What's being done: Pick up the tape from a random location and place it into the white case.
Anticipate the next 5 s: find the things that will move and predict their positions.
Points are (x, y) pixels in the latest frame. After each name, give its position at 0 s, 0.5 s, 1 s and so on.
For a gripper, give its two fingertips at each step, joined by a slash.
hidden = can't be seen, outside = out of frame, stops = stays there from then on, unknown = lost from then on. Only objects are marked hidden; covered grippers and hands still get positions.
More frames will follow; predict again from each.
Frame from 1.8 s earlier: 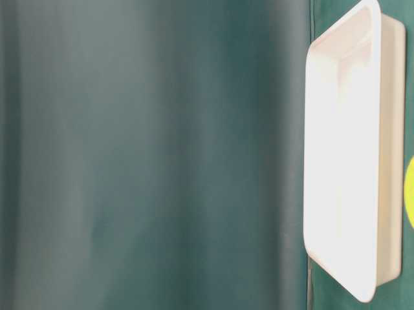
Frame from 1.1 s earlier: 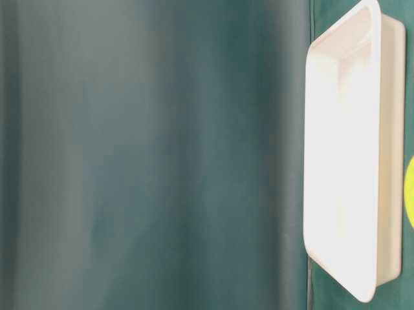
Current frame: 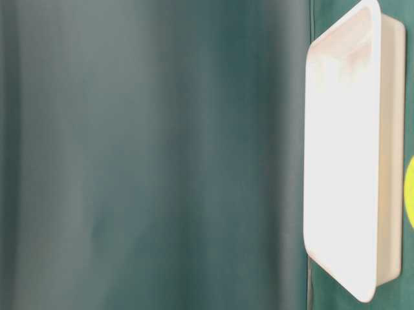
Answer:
robot's left gripper: outside outside outside (96, 217)/(56, 270) (93, 65)/(55, 59) outside outside outside outside outside outside

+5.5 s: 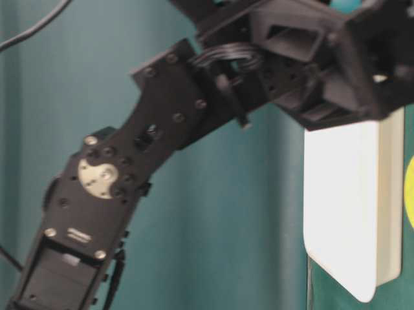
teal tape roll: hidden hidden hidden hidden hidden (252, 19) (165, 24) (167, 33) (181, 68) (186, 112) (189, 145)
robot's left gripper: outside outside outside outside outside outside outside outside (173, 81)/(175, 82) (179, 134)/(181, 133) (179, 147)/(181, 145)

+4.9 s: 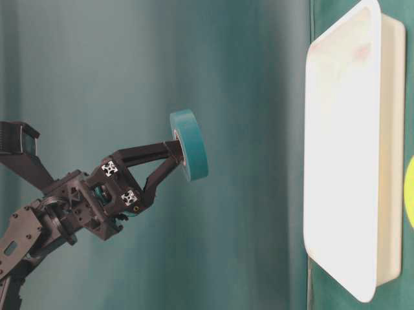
teal tape roll: (189, 145) (189, 146) (194, 148) (219, 153) (294, 162) (338, 169) (350, 168) (356, 167) stops
robot's left gripper: (179, 147)/(181, 144) (179, 147)/(181, 145) (180, 148)/(182, 146) (202, 157)/(205, 155) (277, 162)/(283, 160) (326, 173)/(332, 171) (323, 173)/(335, 168) (314, 176)/(342, 164) (238, 175)/(254, 163) (210, 178)/(222, 168) (226, 161)/(245, 166)

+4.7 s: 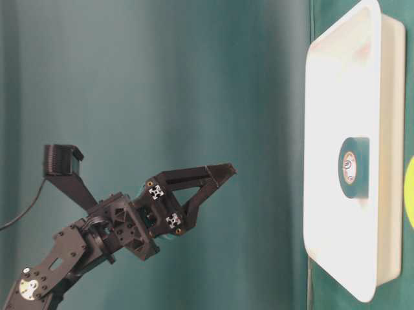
robot's left gripper: (213, 176)/(226, 168) (229, 153)/(250, 162) (168, 197)/(178, 214) (91, 299)/outside outside outside outside outside outside stops
robot's right gripper: outside outside outside outside outside outside outside outside outside/(167, 3) (168, 68)/(167, 96) (167, 189)/(167, 188)

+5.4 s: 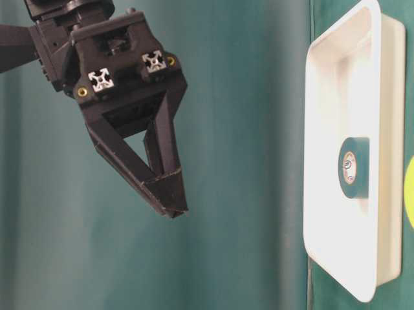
yellow tape roll: (413, 192) (413, 192) (413, 192) (413, 192) (413, 192) (413, 192) (413, 192) (413, 192) (413, 192) (412, 192) (367, 194)
robot's right gripper: (164, 218)/(164, 210) (183, 213)/(182, 206) (260, 211)/(245, 199) (279, 197)/(259, 187) (278, 199)/(257, 189) (367, 209)/(325, 196) outside/(394, 201) outside outside outside outside

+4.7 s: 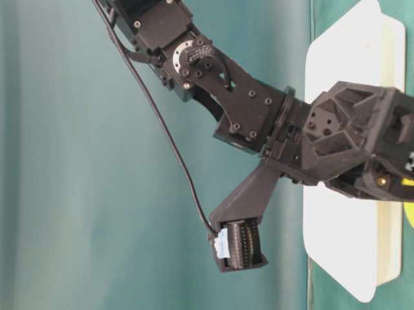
yellow tape roll: (411, 192) (337, 196) (262, 199) (201, 201) (194, 201) (190, 198) (189, 193) (188, 188) (188, 175) (194, 140) (201, 102)
robot's right gripper: outside (396, 222)/(375, 214) (280, 217)/(270, 209) (193, 212)/(192, 205) (190, 210)/(188, 203) (190, 210)/(188, 203) (190, 210)/(188, 203) (188, 206)/(184, 199) (183, 190)/(180, 180) (206, 157)/(202, 148) (198, 115)/(195, 108)

